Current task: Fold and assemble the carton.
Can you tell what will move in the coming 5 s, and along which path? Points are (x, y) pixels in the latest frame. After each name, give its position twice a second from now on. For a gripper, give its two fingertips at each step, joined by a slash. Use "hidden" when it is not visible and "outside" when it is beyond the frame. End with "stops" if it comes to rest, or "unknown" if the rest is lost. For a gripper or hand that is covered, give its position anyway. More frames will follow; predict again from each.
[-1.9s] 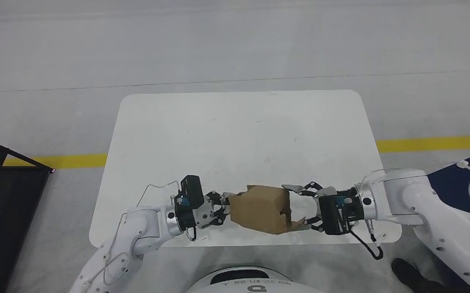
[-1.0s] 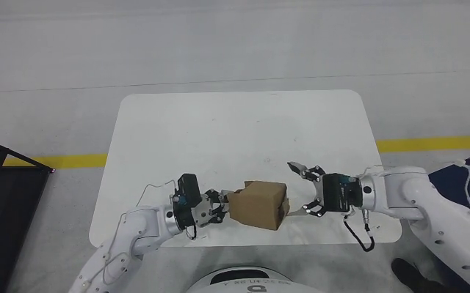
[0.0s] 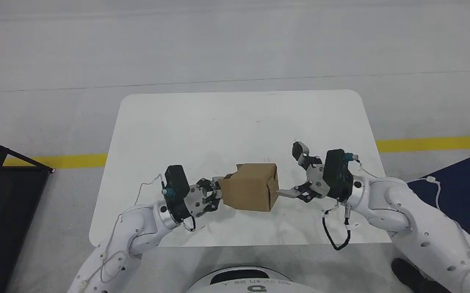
brown cardboard carton: (251, 188) (250, 187) (250, 187) (250, 188) (248, 184) (246, 179) (246, 180) (245, 181) (243, 178) (238, 175) (229, 172)
robot's left gripper: (233, 180)/(233, 181) (234, 179)/(234, 180) (234, 180)/(234, 181) (233, 181)/(233, 182) (230, 179)/(230, 180) (230, 176)/(230, 176) (231, 178)/(231, 178) (231, 177)/(231, 177) (231, 175)/(232, 176) (223, 169)/(223, 169) (208, 169)/(209, 169)
robot's right gripper: (275, 196)/(289, 146) (269, 193)/(285, 146) (266, 193)/(283, 147) (266, 193)/(284, 147) (278, 184)/(298, 141) (275, 189)/(293, 144) (264, 190)/(283, 145) (262, 189)/(281, 145) (261, 187)/(280, 144) (280, 169)/(304, 131) (310, 151)/(347, 129)

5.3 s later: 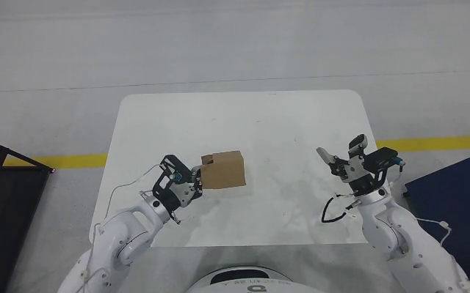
brown cardboard carton: (223, 170) (210, 162) (209, 169) (214, 172) (221, 185) (244, 192) (258, 189) (252, 177) (245, 167) stops
robot's left gripper: (208, 169)/(209, 169) (187, 164)/(188, 164) (193, 180)/(193, 180) (198, 183)/(199, 183) (209, 192)/(209, 192) (242, 210)/(242, 210) (251, 196)/(252, 196) (243, 187)/(252, 178) (227, 183)/(248, 166) (201, 172)/(227, 163) (210, 173)/(234, 165)

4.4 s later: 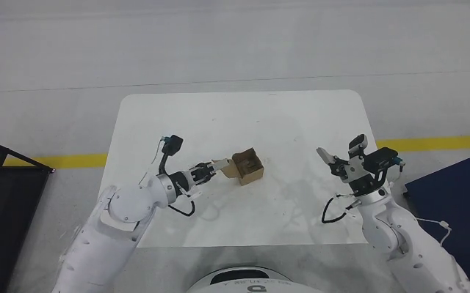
brown cardboard carton: (245, 167) (245, 168) (245, 170) (244, 174) (239, 189) (236, 193) stops
robot's left gripper: (205, 172)/(229, 161) (207, 173)/(232, 165) (225, 171)/(231, 169) (226, 173)/(226, 173) (220, 189)/(220, 189) stops
robot's right gripper: (316, 150)/(354, 134) (316, 150)/(354, 134) (316, 150)/(354, 134) (308, 154)/(345, 134) (265, 205)/(285, 161) (257, 210)/(275, 166) (250, 203)/(271, 162) (247, 201)/(268, 162) (246, 201)/(267, 162) (259, 172)/(290, 139) (249, 179)/(276, 144)

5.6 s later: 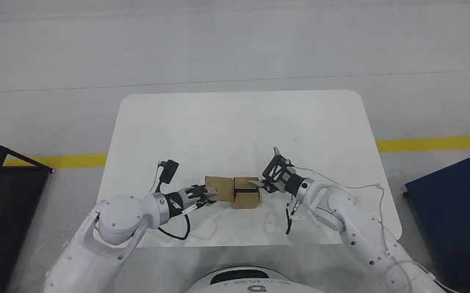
brown cardboard carton: (236, 191) (234, 191) (234, 190) (234, 190) (235, 191) (238, 193) (241, 194) (244, 192) (245, 189) stops
robot's left gripper: (217, 191)/(218, 191) (206, 191)/(219, 179) (151, 180)/(189, 174) (159, 181)/(200, 190) (166, 178)/(206, 190) (186, 173)/(225, 192) (198, 170)/(235, 194) (200, 174)/(237, 195) (195, 173)/(232, 192) (191, 171)/(229, 188) (196, 165)/(234, 183)
robot's right gripper: (248, 184)/(272, 150) (256, 174)/(286, 142) (273, 175)/(305, 147) (265, 182)/(295, 153) (259, 182)/(288, 153) (253, 181)/(280, 151) (250, 185)/(276, 152) (251, 185)/(277, 153) (259, 181)/(288, 152) (264, 175)/(295, 149) (256, 178)/(285, 150)

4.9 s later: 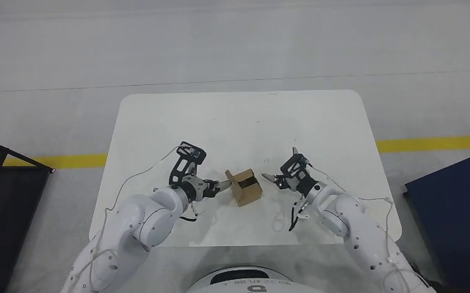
robot's left gripper: (194, 167)/(232, 184) (201, 163)/(238, 182) (200, 165)/(236, 183) (199, 167)/(235, 185) (185, 167)/(223, 177) (196, 160)/(233, 175) (198, 164)/(234, 180) (196, 165)/(232, 181) (175, 169)/(214, 180) (154, 177)/(192, 182) (157, 180)/(196, 186)
robot's right gripper: (260, 177)/(290, 149) (251, 177)/(278, 147) (249, 179)/(274, 148) (251, 176)/(277, 146) (253, 169)/(281, 141) (246, 169)/(272, 140) (241, 174)/(267, 143) (254, 166)/(283, 141) (249, 183)/(274, 149) (231, 199)/(254, 157) (230, 191)/(248, 159)

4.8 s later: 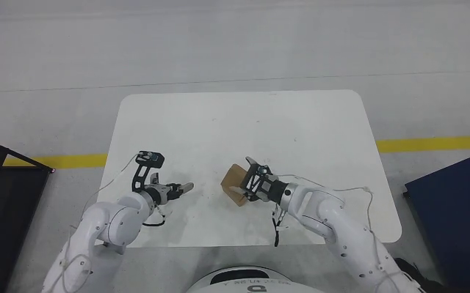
brown cardboard carton: (239, 185) (239, 185) (239, 185) (238, 187) (231, 197) (224, 202) (224, 202) (224, 202) (231, 200) (233, 195) (232, 194)
robot's left gripper: (156, 179)/(194, 186) (169, 176)/(206, 182) (193, 178)/(229, 184) (198, 179)/(232, 181) (200, 187)/(235, 179) (202, 189)/(237, 182) (201, 200)/(239, 194) (211, 198)/(233, 194) (222, 195)/(222, 195) (214, 191)/(236, 188) (176, 175)/(215, 169)
robot's right gripper: (229, 192)/(247, 159) (235, 188)/(262, 150) (271, 163)/(306, 139) (247, 178)/(275, 149) (240, 197)/(265, 164) (243, 197)/(270, 164) (249, 191)/(277, 160) (249, 189)/(277, 159) (249, 188)/(277, 158) (258, 190)/(285, 158) (250, 192)/(276, 159)

